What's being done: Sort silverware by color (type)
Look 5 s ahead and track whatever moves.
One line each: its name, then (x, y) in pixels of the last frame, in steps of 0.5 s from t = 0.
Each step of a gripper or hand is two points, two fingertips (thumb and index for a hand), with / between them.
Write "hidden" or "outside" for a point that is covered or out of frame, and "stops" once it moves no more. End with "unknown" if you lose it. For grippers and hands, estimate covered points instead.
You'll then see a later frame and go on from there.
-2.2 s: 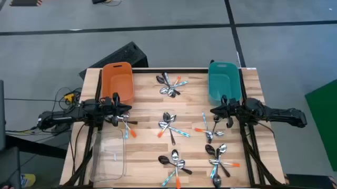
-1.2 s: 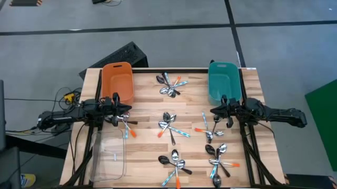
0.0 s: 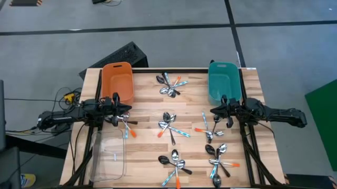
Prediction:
robot's left gripper: (132, 108)/(132, 108) (131, 102)/(131, 102) (129, 96)/(129, 96) (135, 100)/(135, 100) (134, 111)/(134, 111) (128, 127)/(128, 128) (120, 115)/(120, 115) (122, 106)/(122, 106) (128, 102)/(129, 103) (129, 103)/(131, 104) (131, 105)/(132, 106)
robot's right gripper: (210, 112)/(210, 110) (210, 112)/(210, 110) (212, 98)/(212, 98) (214, 100)/(214, 100) (209, 93)/(209, 93) (209, 119)/(210, 118) (214, 130)/(215, 130) (218, 129)/(224, 127) (214, 124)/(221, 123) (214, 127)/(216, 127) (209, 122)/(210, 122)

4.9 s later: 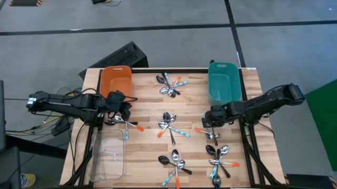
black spoon: (213, 129) (212, 109) (217, 86) (224, 83) (223, 86) stops
blue-handled spoon: (207, 126) (207, 126) (207, 126) (207, 126) (207, 126) (207, 126) (207, 126) (207, 126) (206, 126) (190, 114) (174, 104)
orange-handled spoon: (207, 133) (190, 134) stops
robot's left gripper: (131, 105)/(132, 106) (131, 104)/(132, 105) (143, 101)/(144, 102) (143, 96)/(145, 97) (140, 87)/(143, 89) (140, 89)/(142, 91) (135, 102)/(137, 104) (133, 101)/(136, 105) (133, 101)/(137, 104) (137, 99)/(140, 103) (146, 93)/(148, 98)
robot's right gripper: (211, 125)/(211, 125) (210, 107)/(210, 107) (218, 78)/(218, 78) (223, 82)/(225, 81) (213, 87)/(218, 85) (200, 90)/(205, 88) (202, 119)/(205, 117) (206, 126)/(212, 123) (206, 125)/(209, 123) (191, 119)/(192, 118) (169, 101)/(169, 100)

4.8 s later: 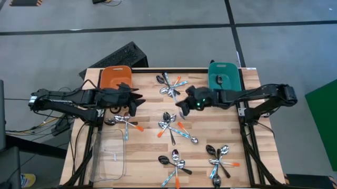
blue-handled spoon: (179, 106) (168, 102) (164, 100) (165, 101) (165, 100) (158, 97) (134, 96) (115, 96) (116, 96) (117, 97) (119, 98)
robot's left gripper: (143, 96)/(146, 100) (147, 93)/(149, 98) (151, 91)/(152, 97) (162, 93)/(161, 99) (162, 91)/(162, 91) (154, 87)/(154, 88) (123, 83)/(124, 83) (117, 87)/(117, 88) (116, 86)/(117, 86) (115, 87)/(116, 87) (112, 86)/(119, 87)
robot's right gripper: (175, 104)/(175, 104) (163, 100)/(163, 100) (164, 102)/(164, 102) (164, 103)/(164, 103) (164, 102)/(164, 101) (165, 95)/(166, 92) (168, 90)/(169, 88) (171, 90)/(172, 88) (173, 92)/(174, 90) (174, 94)/(175, 91) (174, 95)/(176, 92)

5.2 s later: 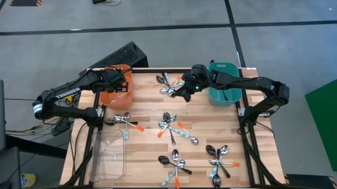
human hand: outside outside outside outside outside outside outside outside (198, 186)/(195, 178) (203, 186)/(200, 178) (204, 188)/(202, 182)
robot's left gripper: (112, 86)/(119, 87) (115, 80)/(121, 81) (136, 76)/(141, 79) (138, 76)/(143, 79) (136, 73)/(140, 77) (135, 72)/(140, 75) (137, 79)/(141, 83) (128, 75)/(132, 78) (129, 79)/(133, 81) stops
robot's right gripper: (174, 95)/(176, 92) (175, 94)/(176, 91) (179, 95)/(182, 92) (176, 97)/(178, 95) (181, 101)/(184, 100) (181, 98)/(184, 96) (178, 97)/(180, 95) (176, 87)/(176, 84) (179, 87)/(178, 84) (182, 87)/(182, 84) (190, 93)/(190, 92)

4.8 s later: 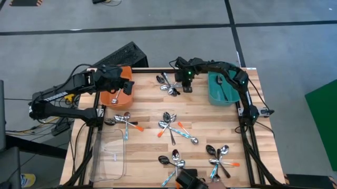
blue-handled spoon: (174, 86) (176, 88) (172, 86) (168, 84) (164, 81) (159, 77) (154, 72) (149, 66) (145, 67) (143, 67) (137, 72)
orange-handled spoon: (174, 85) (179, 84) (180, 84) (181, 84) stops
blue-handled spoon: (170, 84) (175, 86) (176, 85) stops
robot's left gripper: (129, 80)/(134, 82) (129, 80)/(133, 82) (142, 87)/(145, 90) (146, 88)/(148, 90) (149, 79)/(150, 84) (155, 78)/(155, 83) (155, 76)/(156, 80) (153, 71)/(154, 75) (148, 65)/(151, 72) (150, 68)/(150, 69) (141, 76)/(142, 76)
robot's right gripper: (185, 89)/(185, 88) (186, 93)/(186, 92) (179, 93)/(179, 92) (173, 92)/(173, 92) (173, 88)/(172, 87) (163, 82)/(163, 81) (159, 79)/(160, 78) (158, 78)/(159, 76) (155, 78)/(156, 76) (155, 78)/(156, 77) (168, 69)/(171, 64)

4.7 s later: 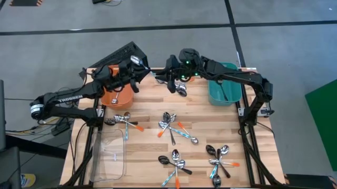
blue-handled spoon: (143, 66) (134, 77) (124, 87) (120, 92) stops
orange-handled spoon: (183, 83) (183, 83) (183, 83) (183, 83) (183, 83) (183, 83) (183, 83) (183, 83) (182, 82) (182, 80) (166, 80)
robot's left gripper: (150, 68)/(150, 69) (129, 83)/(129, 83) (122, 84)/(122, 84) (119, 89)/(124, 89) (125, 75)/(130, 77) (128, 80)/(133, 82) (129, 80)/(133, 82) (131, 82)/(135, 83) (131, 84)/(135, 85) (132, 85)/(136, 87) (134, 87)/(138, 89)
robot's right gripper: (156, 78)/(156, 74) (173, 69)/(176, 65) (170, 80)/(171, 75) (175, 77)/(177, 74) (181, 79)/(183, 76) (184, 83)/(184, 79) (186, 81)/(186, 77) (188, 86)/(188, 82) (189, 86)/(189, 85) (188, 86)/(188, 85) (169, 86)/(169, 86)

